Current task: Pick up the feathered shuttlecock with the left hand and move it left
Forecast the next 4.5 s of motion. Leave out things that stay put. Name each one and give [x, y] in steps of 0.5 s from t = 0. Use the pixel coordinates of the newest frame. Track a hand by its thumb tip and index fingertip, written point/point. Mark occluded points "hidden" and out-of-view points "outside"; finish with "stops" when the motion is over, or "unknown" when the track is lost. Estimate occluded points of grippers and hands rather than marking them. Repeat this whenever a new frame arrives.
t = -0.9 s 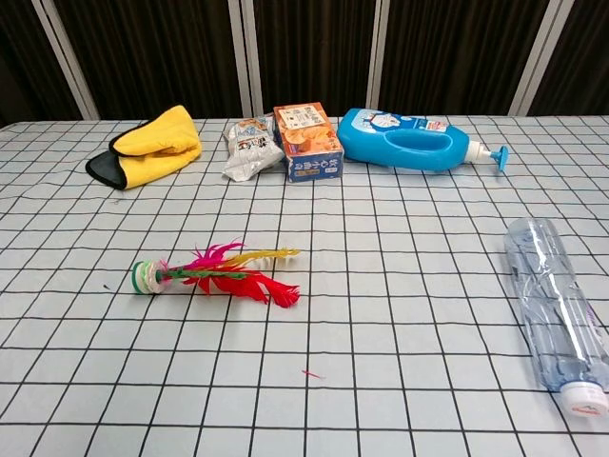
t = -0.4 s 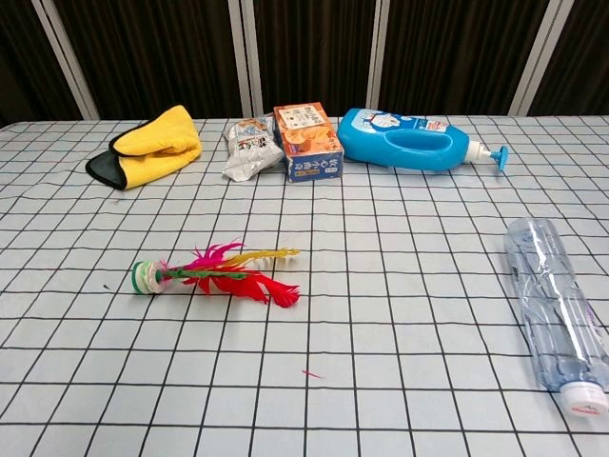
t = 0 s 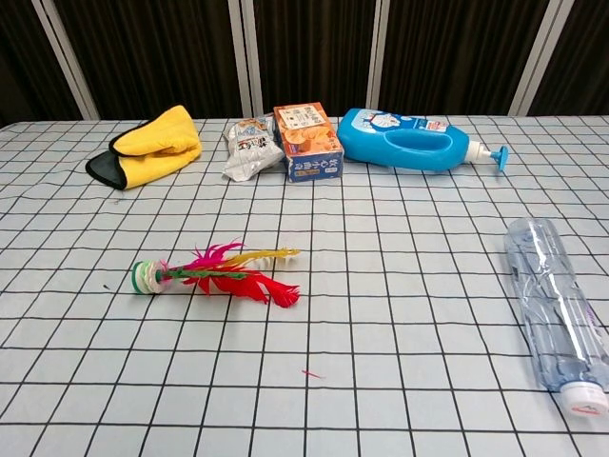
colorful feathered shuttlecock: [217, 275] [217, 275] [217, 275] [217, 275] [221, 264] [183, 202] [129, 202] [110, 222] [107, 214] [113, 220]
left robot hand: outside [153, 279]/[176, 243] [209, 285]/[226, 259] [227, 280]/[230, 271] [219, 249]/[220, 240] [149, 188]/[148, 178] [93, 187]/[99, 172] [84, 201]/[84, 192] [80, 201]/[77, 193] [80, 227]/[97, 172]

